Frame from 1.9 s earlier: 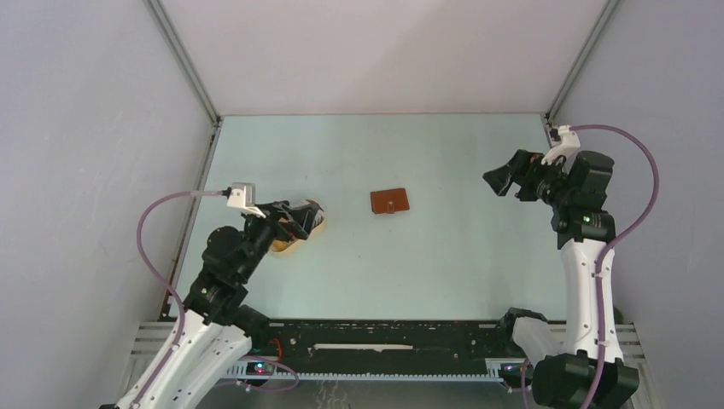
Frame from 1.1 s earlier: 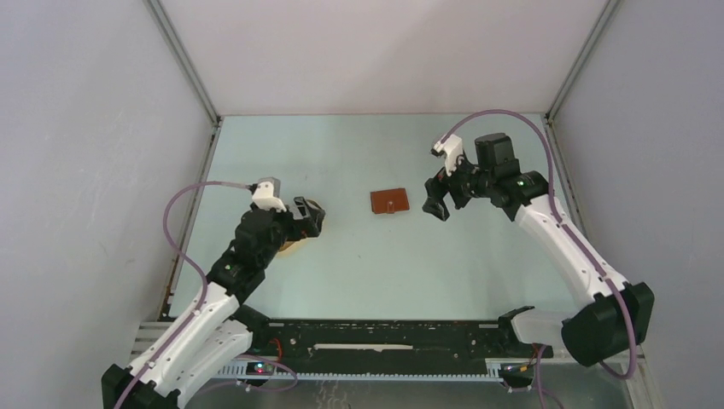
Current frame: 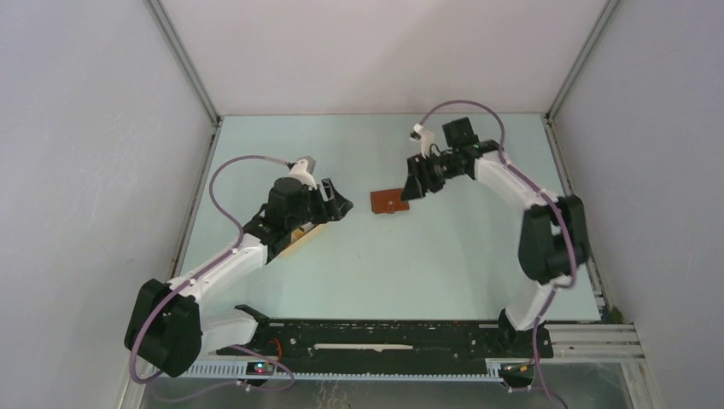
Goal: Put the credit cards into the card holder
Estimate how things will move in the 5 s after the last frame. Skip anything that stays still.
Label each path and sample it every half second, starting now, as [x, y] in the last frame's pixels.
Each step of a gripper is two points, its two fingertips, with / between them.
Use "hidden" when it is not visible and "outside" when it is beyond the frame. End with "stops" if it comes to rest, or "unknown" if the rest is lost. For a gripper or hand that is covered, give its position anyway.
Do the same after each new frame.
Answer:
brown leather card holder: [389, 201] [389, 201] [389, 201] [389, 205] [389, 208] [389, 210] [395, 221] [412, 239] [412, 251] [411, 261] [409, 252]
robot's left gripper: [333, 206]/[351, 204] [327, 211]/[345, 210] [326, 215]/[343, 214] [326, 217]/[342, 215] [327, 221]/[342, 219] [329, 220]/[343, 218] [335, 227]/[348, 226] [353, 233]/[365, 236] [366, 247]/[378, 251] [376, 247]/[388, 251] [384, 239]/[393, 248]
robot's right gripper: [401, 200]/[411, 195] [385, 199]/[397, 195] [386, 203]/[398, 199] [387, 204]/[396, 200] [390, 210]/[400, 205] [391, 212]/[395, 210] [400, 220]/[401, 219] [407, 223]/[408, 222] [407, 242]/[407, 241] [413, 246]/[413, 245] [410, 234]/[410, 233]

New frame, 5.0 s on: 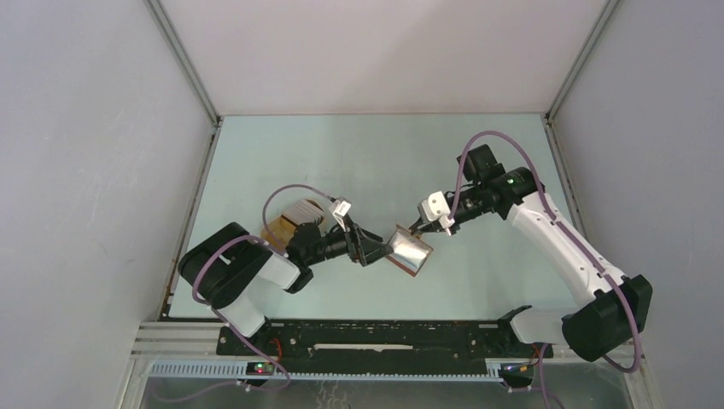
brown leather card holder: [408, 251] [412, 262] [412, 271] [411, 276] [408, 281] [411, 278] [397, 249] [384, 233] [379, 225] [377, 219] [378, 215]
robot's left gripper: [384, 239]/[393, 249] [386, 239]/[392, 257] [394, 247]/[394, 276] [405, 245]/[404, 269] [417, 257]/[414, 272] [416, 259]/[416, 259] [386, 226]/[386, 226] [367, 213]/[367, 213] [361, 207]/[361, 207] [357, 201]/[357, 201] [358, 199]/[358, 199]
robot's right gripper: [410, 233]/[410, 231] [410, 244]/[409, 242] [408, 257]/[407, 256] [407, 263]/[407, 262] [408, 264]/[407, 263] [411, 260]/[405, 248] [426, 251]/[427, 228] [410, 237]/[414, 227] [400, 238]/[402, 234] [401, 235]/[402, 233] [402, 230]/[401, 229]

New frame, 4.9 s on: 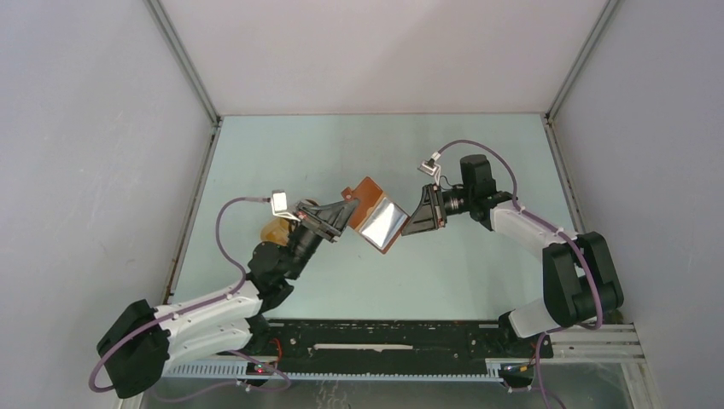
brown leather card holder: [378, 215] [383, 214] [388, 214] [396, 218] [405, 224] [405, 236] [402, 243] [400, 246] [399, 249] [401, 250] [404, 251]
robot's left gripper: [357, 199]/[357, 199] [363, 198]/[363, 198] [369, 199]/[369, 199] [374, 207]/[377, 207] [347, 218]/[367, 224] [377, 237]/[395, 245] [391, 236]/[405, 242] [407, 240]/[419, 245] [407, 250]/[419, 253] [415, 246]/[424, 247] [419, 250]/[423, 250]
robot's right gripper: [402, 231]/[401, 230] [402, 226]/[402, 226] [409, 219]/[408, 219] [411, 214]/[411, 214] [425, 221]/[425, 221] [422, 234]/[422, 234] [416, 240]/[416, 240] [412, 244]/[412, 244] [413, 244]/[420, 241] [422, 234]/[430, 232] [418, 233]/[418, 233]

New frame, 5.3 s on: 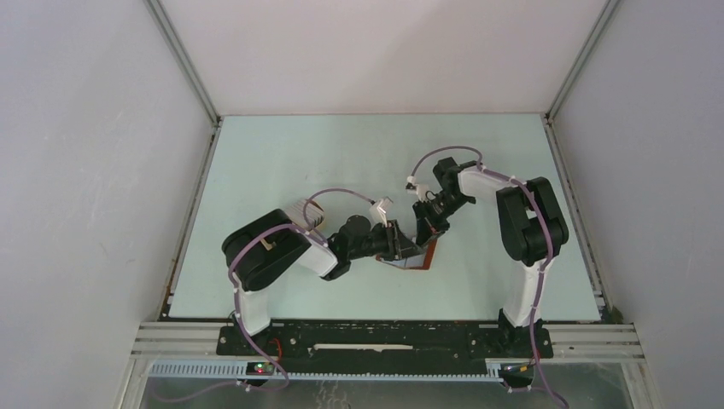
robot's left gripper: [418, 250]/[423, 250] [398, 243]/[403, 243] [393, 245]/[398, 246] [391, 248]/[396, 248] [391, 247]/[397, 248] [399, 251]/[405, 252] [396, 253]/[400, 254] [396, 252]/[402, 253] [398, 256]/[403, 257] [411, 255]/[416, 257] [418, 256]/[423, 258]
robot's right gripper: [418, 247]/[418, 247] [422, 253]/[422, 253] [419, 254]/[421, 252] [416, 253]/[418, 251] [414, 253]/[416, 252] [425, 250]/[428, 249] [427, 252]/[430, 251] [420, 248]/[422, 246] [414, 247]/[416, 245] [417, 242]/[419, 240] [431, 231]/[436, 227]

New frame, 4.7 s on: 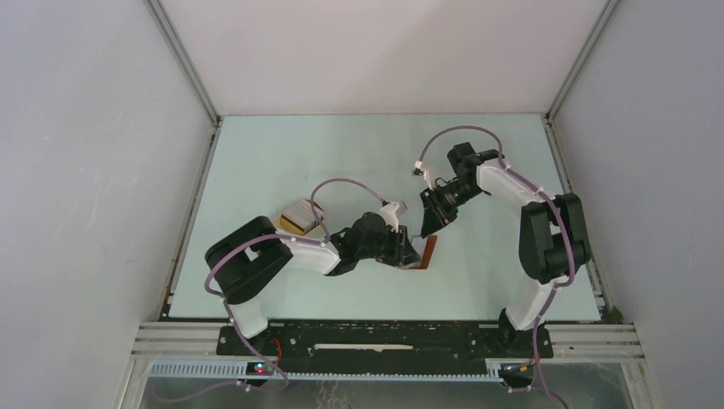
robot's left gripper: [415, 256]/[420, 258] [418, 256]/[423, 258] [418, 257]/[423, 259] [421, 251]/[426, 253] [417, 246]/[422, 247] [417, 245]/[422, 247] [401, 244]/[404, 244] stops
robot's right gripper: [423, 235]/[425, 233] [435, 234]/[443, 231] [435, 243]/[436, 242] [430, 225]/[434, 224] [425, 217]/[428, 215] [426, 240]/[426, 240] [426, 243]/[426, 243] [418, 239]/[420, 238] [413, 239]/[415, 238] stops

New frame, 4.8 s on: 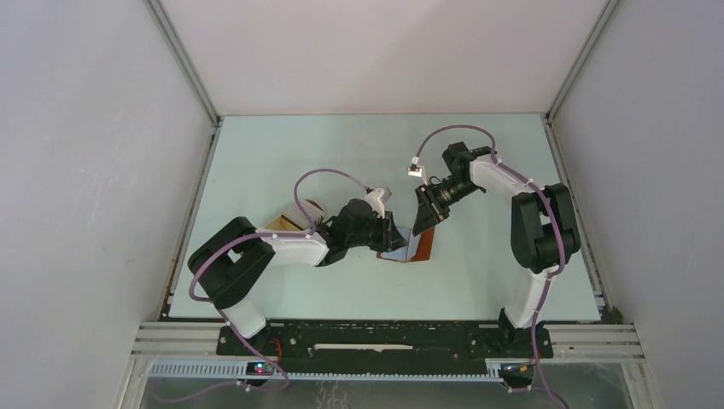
robot's left gripper: [401, 241]/[406, 242] [403, 247]/[407, 248] [400, 250]/[405, 250] [401, 246]/[406, 247] [403, 243]/[407, 244] [404, 241]/[408, 242] [404, 241]/[408, 242] [402, 238]/[407, 239] [381, 208]/[387, 210] [282, 204]/[308, 193] [280, 234]/[300, 217]
robot's right gripper: [413, 233]/[415, 232] [416, 240]/[418, 238] [426, 249]/[429, 248] [420, 246]/[423, 244] [415, 243]/[417, 241] [413, 237]/[415, 236] [414, 233]/[415, 231] [421, 202]/[433, 178] [410, 221]/[418, 207] stops

